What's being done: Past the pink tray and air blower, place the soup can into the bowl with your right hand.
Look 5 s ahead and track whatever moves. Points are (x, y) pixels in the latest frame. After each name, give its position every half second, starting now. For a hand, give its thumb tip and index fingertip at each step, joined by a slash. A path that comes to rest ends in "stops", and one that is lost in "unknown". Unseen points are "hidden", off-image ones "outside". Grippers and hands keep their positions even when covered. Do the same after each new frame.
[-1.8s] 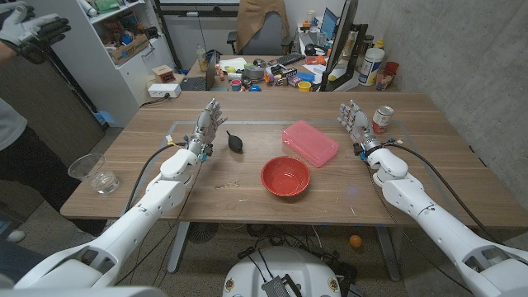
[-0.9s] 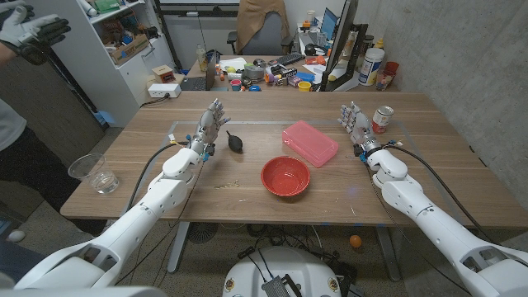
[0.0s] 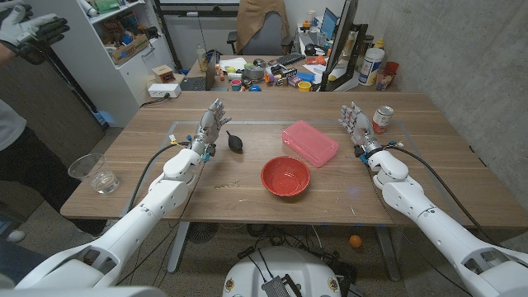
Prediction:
right robot hand: (339, 120)/(352, 102) (340, 117)/(351, 101) (345, 108)/(349, 93) (350, 95)/(349, 83) (351, 80)/(353, 73) (352, 71)/(359, 65) (357, 68)/(366, 60) (362, 68)/(371, 56) (366, 67)/(373, 54) (367, 76)/(378, 63) (368, 85)/(382, 73)
gloved human hand on the right: (54, 15)/(67, 20) (46, 6)/(60, 12) (40, 2)/(56, 3) (39, 1)/(56, 1) (42, 1)/(59, 1) outside outside outside (66, 2)/(84, 0) (74, 7)/(94, 7) (82, 14)/(103, 16)

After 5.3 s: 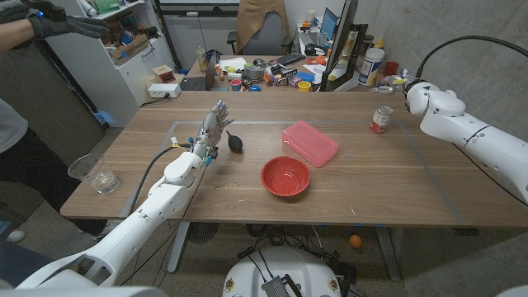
red and white soup can: (382, 119) (382, 119) (382, 119) (382, 119) (381, 119) (378, 120) (377, 118) (376, 114) (375, 107) (375, 100) (371, 96)
right robot hand: (370, 91)/(384, 81) (372, 98)/(384, 90) (371, 106)/(381, 101) (368, 111)/(380, 104) (365, 115)/(376, 110) (368, 121)/(371, 112) (369, 121)/(370, 111) (368, 116)/(370, 106) (368, 110)/(369, 99) (367, 102)/(368, 92) (364, 99)/(365, 87)
gloved human hand on the right: (86, 21)/(106, 23) (89, 30)/(111, 33) (91, 35)/(112, 40) (92, 40)/(113, 44) (93, 46)/(114, 50) (89, 52)/(106, 54) (86, 49)/(101, 50) (84, 43)/(98, 43) (76, 35)/(90, 35) (67, 26)/(80, 26) (50, 21)/(62, 19)

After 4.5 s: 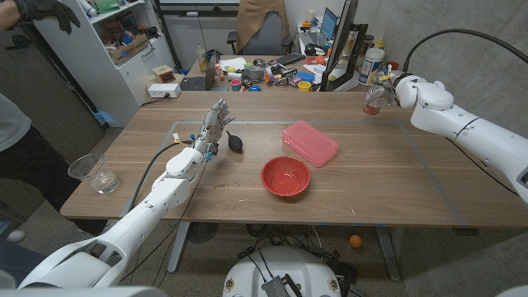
red and white soup can: (375, 100) (371, 96) (368, 92) (362, 92) (352, 96) (341, 100) (330, 108) (317, 117) (306, 127) (296, 136) (287, 144)
right robot hand: (367, 102)/(368, 92) (364, 99)/(365, 87) (360, 95)/(362, 83) (355, 97)/(356, 83) (347, 101)/(344, 83) (337, 106)/(332, 85) (326, 116)/(320, 92) (316, 125)/(307, 102) (305, 135)/(295, 113) (295, 145)/(284, 124) (287, 152)/(276, 133)
gloved human hand on the right: (67, 26)/(80, 26) (50, 21)/(62, 19) (34, 16)/(44, 12) (27, 12)/(38, 13) (25, 11)/(37, 10) (23, 9)/(35, 6) stops

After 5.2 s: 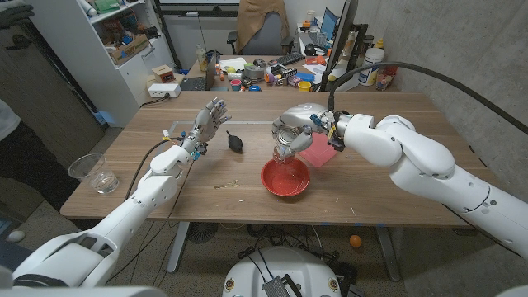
red and white soup can: (285, 145) (282, 151) (279, 159) (279, 165) (280, 170) stops
right robot hand: (285, 153)/(274, 135) (282, 159)/(271, 141) (279, 167)/(269, 150) (277, 172)/(268, 154) (277, 176)/(269, 158) (279, 178)/(269, 160) (278, 181)/(268, 161) (277, 181)/(267, 162) (277, 178)/(267, 159) stops

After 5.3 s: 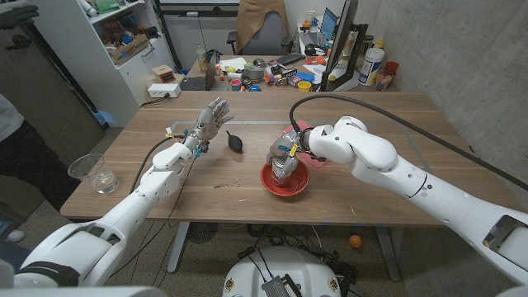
right robot hand: (280, 177)/(267, 162) (277, 177)/(267, 162) (275, 177)/(267, 162) (273, 173)/(266, 156) (271, 167)/(266, 150) (272, 158)/(267, 140) (274, 143)/(271, 124) (275, 127)/(275, 107) (277, 111)/(278, 89) (279, 97)/(282, 76) (281, 89)/(285, 69)

